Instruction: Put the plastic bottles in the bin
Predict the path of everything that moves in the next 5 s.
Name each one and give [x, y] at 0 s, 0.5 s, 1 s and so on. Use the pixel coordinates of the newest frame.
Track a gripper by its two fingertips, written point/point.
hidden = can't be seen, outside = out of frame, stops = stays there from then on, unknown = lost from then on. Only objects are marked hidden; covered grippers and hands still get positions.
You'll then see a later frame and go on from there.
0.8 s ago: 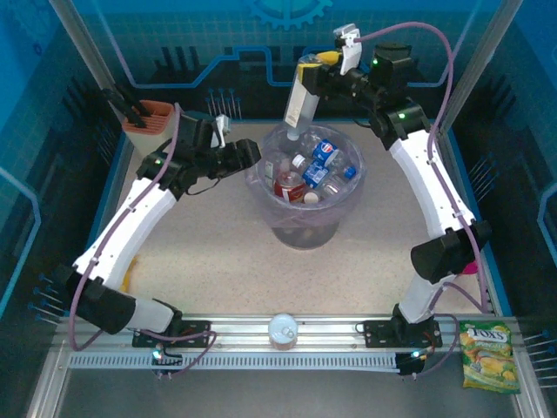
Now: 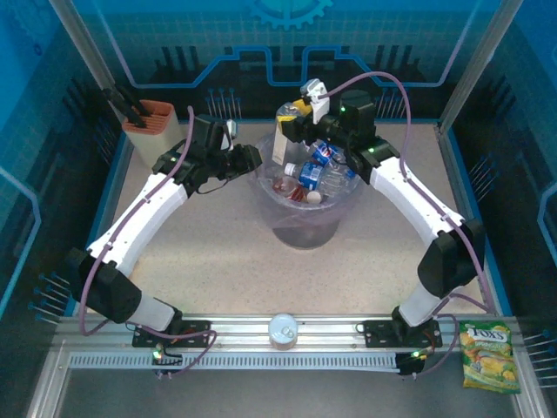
clear bottle with white label: [287, 142] [296, 113] [292, 135] [299, 123] [303, 128] [305, 139] [308, 149] [315, 156] [316, 153] [314, 153] [311, 152]
Pepsi bottle with blue cap: [330, 157] [332, 163] [332, 165] [332, 164] [331, 164] [330, 165] [330, 165] [328, 172] [328, 172] [327, 173] [325, 175]
robot's right gripper: [281, 120]/[293, 109] [284, 92]/[301, 79] [279, 116]/[292, 102] [282, 108]/[295, 91] [287, 124]/[295, 103] [278, 145]/[287, 114] [280, 113]/[287, 103] [281, 149]/[286, 141] [281, 117]/[294, 104] [329, 139]/[344, 130] [306, 144]/[318, 138]

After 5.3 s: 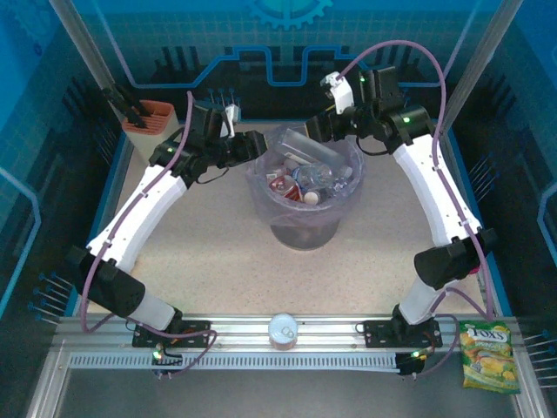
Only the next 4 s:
robot's left gripper: [250, 151]/[264, 146] [249, 151]/[263, 146] [249, 152]/[263, 147] [230, 138]/[256, 131] [169, 176]/[199, 166] [172, 187]/[201, 180] [176, 181]/[205, 175] [174, 182]/[203, 178] [171, 195]/[200, 192]
robot's right gripper: [306, 127]/[319, 119] [280, 147]/[291, 138] [273, 154]/[283, 145] [273, 129]/[291, 116] [364, 140]/[397, 138] [377, 186]/[409, 188] [372, 194]/[401, 195] [365, 195]/[395, 194] [366, 195]/[396, 194]

